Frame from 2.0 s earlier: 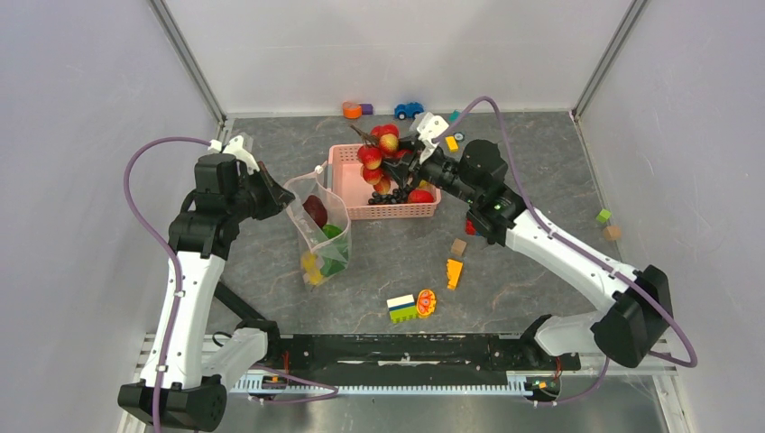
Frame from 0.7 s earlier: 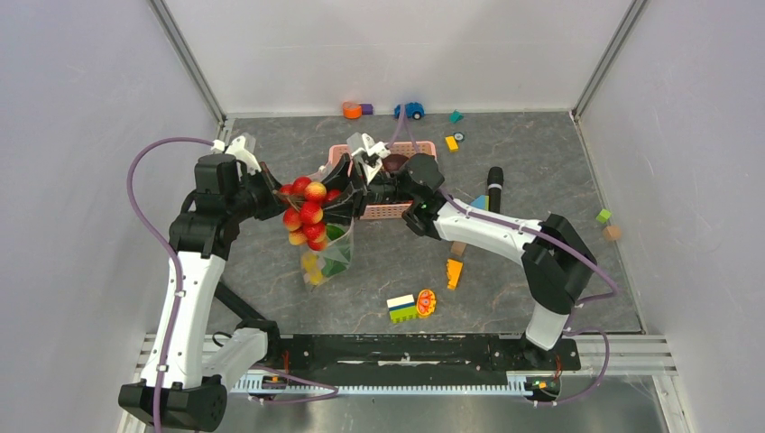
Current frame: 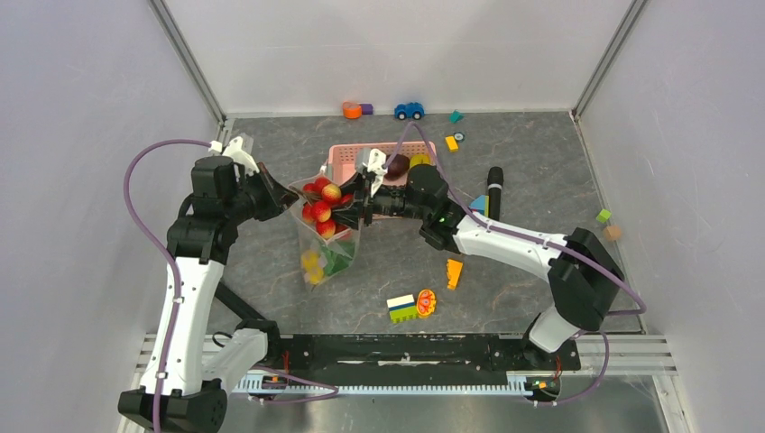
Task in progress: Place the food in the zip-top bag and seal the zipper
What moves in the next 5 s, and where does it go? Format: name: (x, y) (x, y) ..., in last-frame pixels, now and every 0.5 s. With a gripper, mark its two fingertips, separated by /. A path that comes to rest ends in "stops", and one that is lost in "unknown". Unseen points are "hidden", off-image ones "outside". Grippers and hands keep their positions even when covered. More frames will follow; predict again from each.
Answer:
red-yellow fruit bunch: (323, 207) (326, 207) (324, 214) (322, 218) (320, 221) (319, 233) (319, 236) (322, 234) (326, 231) (330, 229) (333, 227)
right gripper: (333, 215)/(338, 191) (336, 215)/(340, 195) (332, 220)/(336, 201) (327, 225)/(331, 205) (324, 231)/(331, 202) (350, 223)/(339, 203) (362, 240)/(343, 217) (367, 236)/(352, 215) (372, 227)/(362, 209) (377, 217)/(372, 203) (381, 208)/(383, 197)

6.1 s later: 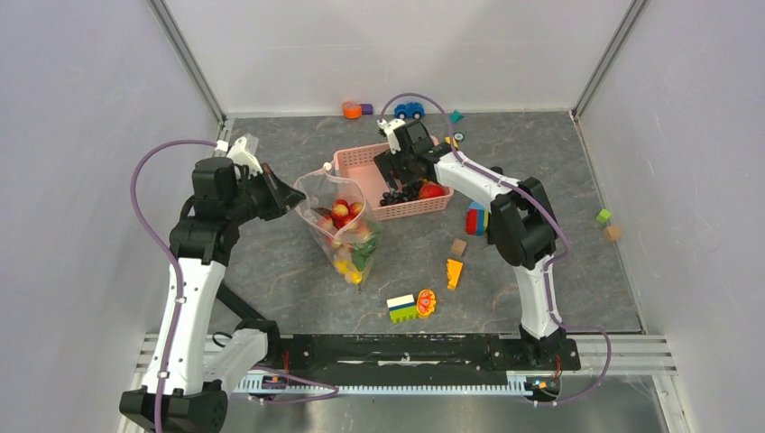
black grape bunch: (399, 195) (401, 195) (402, 195) (404, 196) (405, 196) (406, 196) (408, 197) (412, 199) (418, 199) (421, 199) (427, 197)
pink plastic basket: (392, 181) (392, 181) (393, 181) (393, 181) (393, 182) (394, 182) (396, 181) (400, 182) (407, 184) stops
right gripper: (392, 187)/(406, 183) (395, 188)/(409, 184) (399, 190)/(411, 186) (402, 191)/(413, 187) (406, 192)/(415, 189) (406, 195)/(415, 191) (382, 210)/(399, 201) (391, 212)/(407, 202) (402, 209)/(416, 199) (410, 206)/(423, 195) (419, 202)/(432, 193)

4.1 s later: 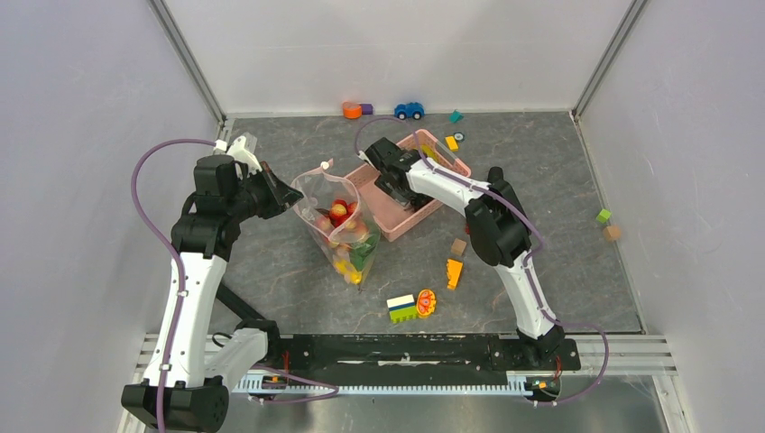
black grape bunch: (418, 199) (422, 199) (427, 197) (428, 197) (427, 190) (411, 162) (375, 151) (327, 170) (318, 199) (330, 205) (332, 210)
right gripper: (404, 208)/(417, 199) (411, 206)/(424, 195) (419, 202)/(432, 193) (422, 203)/(434, 196) (423, 198)/(433, 194) (412, 176)/(410, 156) (376, 159)/(373, 147) (326, 174)/(325, 165) (315, 203)/(315, 194) (329, 214)/(326, 202) (332, 220)/(324, 206)

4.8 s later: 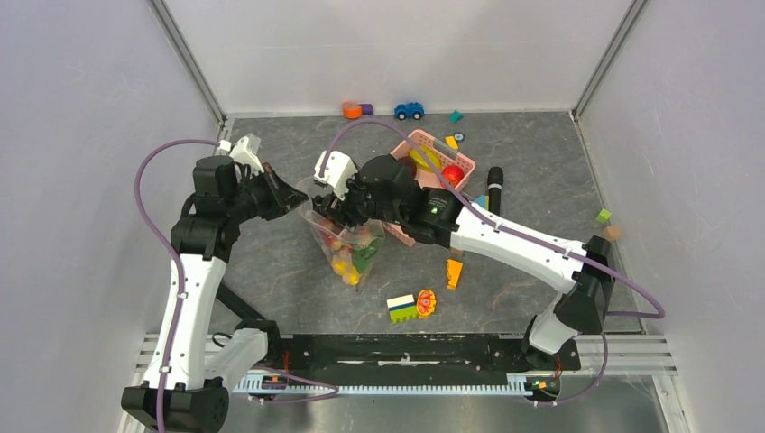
dark maroon fruit: (404, 172) hidden (404, 172) (404, 172) (404, 171) (404, 171) (404, 171) (405, 169) (387, 153) (359, 186) (344, 209)
right gripper: (331, 218)/(326, 206) (341, 215)/(330, 198) (399, 167)/(389, 145) (409, 174)/(408, 151) (405, 183)/(409, 157) (403, 184)/(407, 158) (402, 182)/(405, 159) (401, 180)/(407, 157) (382, 170)/(399, 147) (356, 205)/(368, 177) (340, 226)/(348, 199)

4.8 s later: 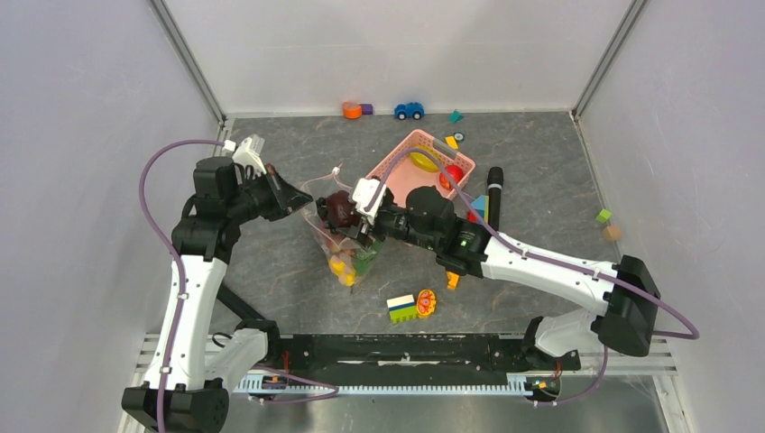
clear zip-top bag: (343, 227) (345, 226) (345, 225) (345, 225) (345, 225) (344, 221) (340, 215) (340, 225) (345, 232) (354, 234) (361, 236)
red-yellow fruit bunch: (343, 236) (347, 234) (346, 234) (345, 234) (345, 236) (344, 231) (340, 224) (340, 236) (344, 242) (351, 243) (358, 243)
black grape bunch: (333, 214) (335, 208) (335, 208) (335, 208) (334, 211) (331, 206) (327, 199) (329, 210) (335, 218) (344, 221) (349, 222)
dark maroon fruit: (341, 209) (350, 209) (353, 207) (355, 204) (355, 208) (355, 207) (352, 204) (352, 217) (360, 225) (374, 227) (383, 227)
left gripper: (313, 196)/(311, 201) (315, 196)/(312, 201) (316, 196)/(313, 201) (316, 196)/(313, 201) (316, 196)/(314, 201) (313, 189)/(311, 194) (307, 180)/(301, 187) (318, 189)/(302, 201) (328, 202)/(313, 216) (336, 216)/(330, 230) (341, 223)/(335, 237)
right gripper: (338, 228)/(348, 199) (343, 221)/(348, 198) (340, 224)/(340, 195) (350, 220)/(349, 190) (365, 218)/(355, 197) (365, 206)/(357, 195) (360, 195)/(356, 189) (363, 204)/(359, 197) (372, 209)/(368, 202) (386, 210)/(382, 204) (397, 213)/(393, 207)

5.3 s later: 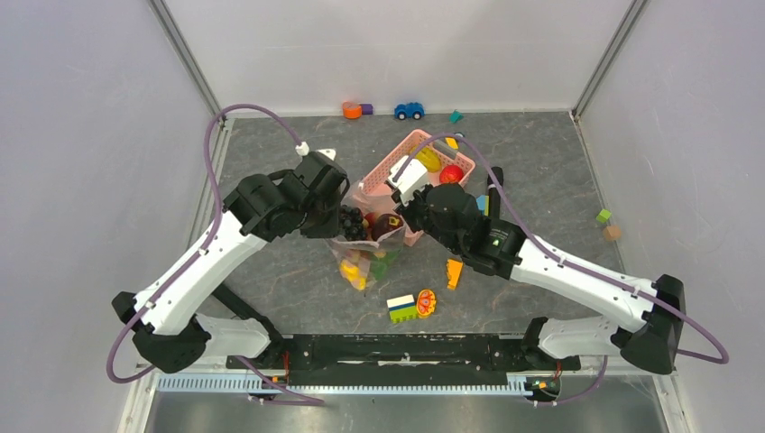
clear zip-top bag: (365, 237) (342, 240) (344, 232) stops
red-yellow fruit bunch: (361, 244) (331, 238) (330, 229) (328, 230) stops
dark maroon fruit: (386, 226) (365, 248) (370, 234) (369, 240) (369, 246) stops
red tomato: (452, 176) (452, 176) hidden hidden (448, 179) (448, 179) (448, 179) (448, 179) (446, 182) (419, 169) (391, 206)
left gripper: (341, 226)/(335, 238) (345, 211)/(336, 217) (344, 209)/(334, 215) (347, 211)/(337, 216) (349, 213)/(340, 218) (350, 214)/(341, 219) (350, 214)/(341, 219) (350, 214)/(341, 219) (349, 214)/(339, 219) stops
right gripper: (402, 214)/(398, 208) (412, 244)/(392, 220) (422, 222)/(409, 198) (422, 205)/(423, 189) (422, 188)/(437, 179) (422, 179)/(445, 174) (424, 184)/(445, 177) (426, 184)/(447, 177) (430, 185)/(451, 178) (422, 189)/(408, 174) (386, 220)/(387, 190)

